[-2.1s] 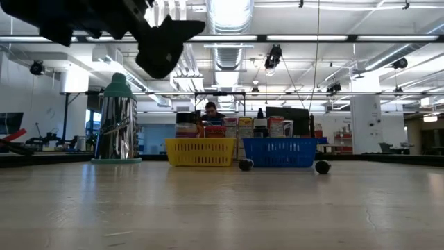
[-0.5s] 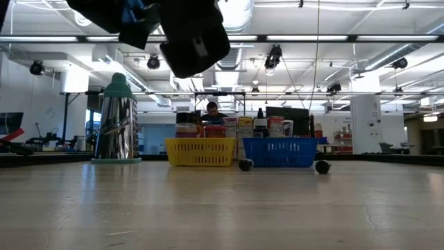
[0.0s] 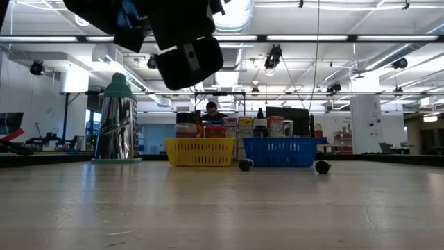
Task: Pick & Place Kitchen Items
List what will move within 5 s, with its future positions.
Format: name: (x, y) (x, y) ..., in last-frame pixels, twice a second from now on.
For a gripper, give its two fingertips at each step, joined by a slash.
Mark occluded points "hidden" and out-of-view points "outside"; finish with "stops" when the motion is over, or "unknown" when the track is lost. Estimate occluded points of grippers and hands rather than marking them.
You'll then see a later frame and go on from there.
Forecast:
small dark dropper bottle with white cap: hidden hidden hidden hidden hidden hidden hidden hidden hidden (234, 191) (210, 195)
robot's left gripper: outside outside outside outside outside outside outside outside outside outside (178, 50)/(166, 28)
robot's right gripper: outside outside outside outside outside outside outside outside outside outside (358, 51)/(346, 51)

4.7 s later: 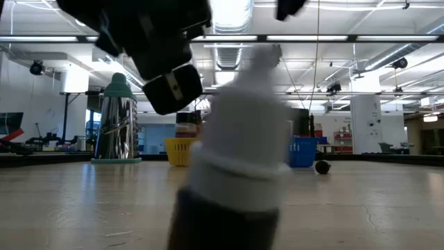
small dark dropper bottle with white cap: (234, 191) (193, 197) (151, 204) (143, 205) stops
robot's left gripper: (187, 28)/outside (144, 6)/outside outside (136, 6)/outside (131, 13)/outside (117, 73)/(78, 52) (114, 62)/(86, 43) (104, 57)/(77, 37) (104, 54)/(78, 33) (103, 59)/(77, 40) (103, 59)/(78, 40)
robot's right gripper: (294, 12)/(285, 18) (359, 64)/(349, 64) (253, 15)/(255, 20) outside outside outside outside outside outside outside outside

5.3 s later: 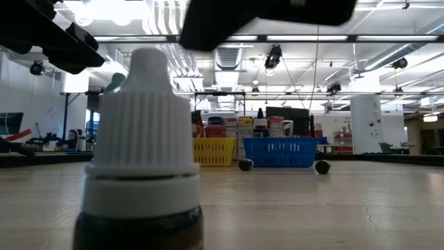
small dark dropper bottle with white cap: (141, 205) (141, 205) (136, 205) (146, 190) (231, 126) (312, 66) (313, 69) (299, 73) (296, 72) (288, 79) (281, 91)
robot's left gripper: (104, 59)/(79, 41) (104, 59)/(79, 41) (104, 59)/(79, 41) (104, 59)/(79, 41) (105, 59)/(80, 41) (112, 55)/(90, 40) (114, 53)/(93, 38) (136, 51)/(123, 41) (164, 74)/(159, 67) (172, 73)/(168, 68) (173, 82)/(172, 78)
robot's right gripper: outside/(212, 42) (145, 58)/(212, 118) (141, 131)/(199, 157) (137, 182)/(175, 188) (268, 115)/(273, 122) (309, 61)/(310, 62) (316, 63)/(318, 64) (299, 70)/(301, 71) (294, 72)/(297, 73) (286, 76)/(289, 78) (276, 93)/(279, 94)

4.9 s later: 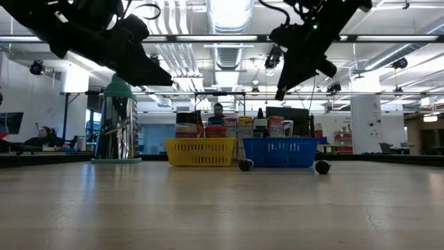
small dark dropper bottle with white cap: (282, 90) (279, 93) (282, 102) hidden hidden hidden hidden hidden hidden hidden hidden
robot's right gripper: (279, 87)/(283, 89) (276, 90)/(279, 92) (280, 98)/(284, 100) (281, 127)/(285, 128) (281, 134)/(285, 135) (280, 146)/(284, 147) (279, 147)/(284, 148) (279, 148)/(285, 149) (279, 146)/(284, 147) (280, 123)/(287, 127) (314, 87)/(312, 91)

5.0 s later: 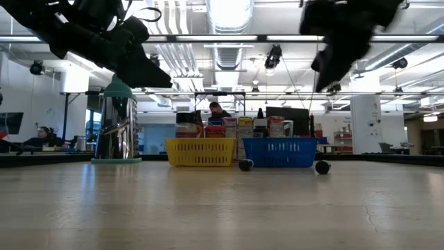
small dark dropper bottle with white cap: (323, 167) (323, 167) (322, 167) (321, 167) (306, 146) (286, 120) (267, 93) (247, 37) (243, 14) (240, 12) (237, 11)
robot's left gripper: (173, 84)/(172, 79) (172, 85)/(173, 78) (173, 83)/(174, 76) (173, 84)/(174, 76) (170, 89)/(171, 82) (169, 92)/(171, 82) (176, 81)/(176, 56) (202, 55)/(199, 18) (227, 38)/(226, 2) (238, 24)/outside (238, 12)/outside
robot's right gripper: (314, 87)/(312, 91) (343, 134)/(333, 132) (349, 150)/(327, 146) (338, 169)/(321, 165) (334, 174)/(323, 171) (328, 173)/(322, 171) (279, 106)/(274, 103) (251, 45)/(248, 41) (251, 27)/(247, 22) (252, 27)/(248, 21) (243, 24)/(239, 18)

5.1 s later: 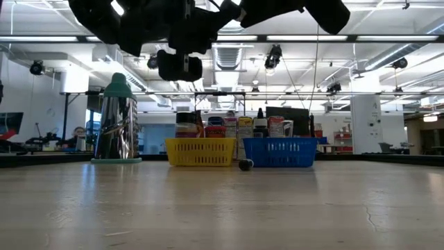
small dark dropper bottle with white cap: (236, 11) (236, 10) (234, 9) (231, 7) (231, 7) (232, 7) (238, 31) (243, 55) (243, 58) (243, 59) (246, 53)
robot's left gripper: (236, 12)/outside (230, 16)/outside (231, 14)/outside (231, 10)/outside (231, 8)/outside (232, 7)/outside (237, 19)/(234, 3) (247, 67)/(248, 62) (246, 71)/(247, 68) (245, 74)/(245, 71) (247, 68)/(248, 65)
robot's right gripper: (243, 24)/(239, 18) (243, 23)/(240, 17) (242, 24)/(238, 18) (240, 21)/(237, 16) (240, 21)/(237, 16) (241, 24)/(236, 14) (308, 23)/(299, 23) outside/(303, 9) (271, 17)/(267, 32) (249, 31)/(247, 42) (247, 42)/(246, 52)

